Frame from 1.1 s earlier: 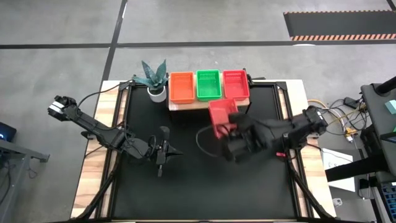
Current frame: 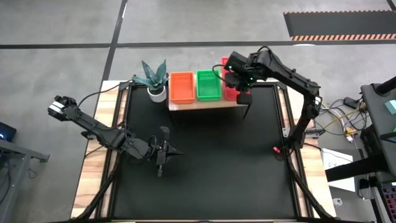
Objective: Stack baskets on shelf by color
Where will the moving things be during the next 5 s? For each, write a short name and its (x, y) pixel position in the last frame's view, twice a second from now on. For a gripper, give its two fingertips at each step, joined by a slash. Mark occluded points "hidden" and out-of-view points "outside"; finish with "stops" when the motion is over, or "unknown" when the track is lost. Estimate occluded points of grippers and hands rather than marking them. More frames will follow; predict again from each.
red plastic basket: (235, 74) (236, 79) (236, 83) stops
left gripper: (183, 153)/(183, 154) (183, 153)/(183, 154) (183, 153)/(183, 154) (183, 153)/(183, 154) (183, 153)/(183, 154) (183, 153)/(183, 154) (183, 153)/(183, 154) (182, 154)/(182, 155) (182, 154)/(182, 155) (180, 153)/(180, 155) (173, 152)/(173, 154)
right gripper: (236, 84)/(237, 87) (237, 87)/(238, 90) (238, 91)/(238, 93) (237, 91)/(238, 93) (237, 90)/(238, 93) (236, 90)/(237, 92) (235, 90)/(236, 93) (235, 89)/(237, 94) (235, 88)/(237, 95) (235, 88)/(236, 95) (231, 91)/(234, 98)

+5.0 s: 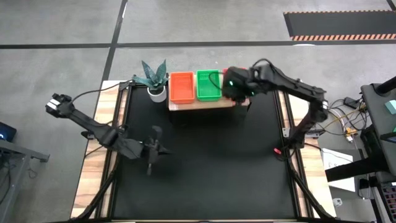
left gripper: (173, 152)/(173, 154) (158, 146)/(158, 147) (154, 142)/(154, 144) (154, 142)/(154, 144) (153, 143)/(153, 144) (155, 144)/(155, 146) stops
right gripper: (231, 91)/(234, 98) (222, 134)/(223, 141) (220, 126)/(221, 129) (239, 129)/(239, 132) (253, 132)/(253, 134) (260, 126)/(260, 127) stops

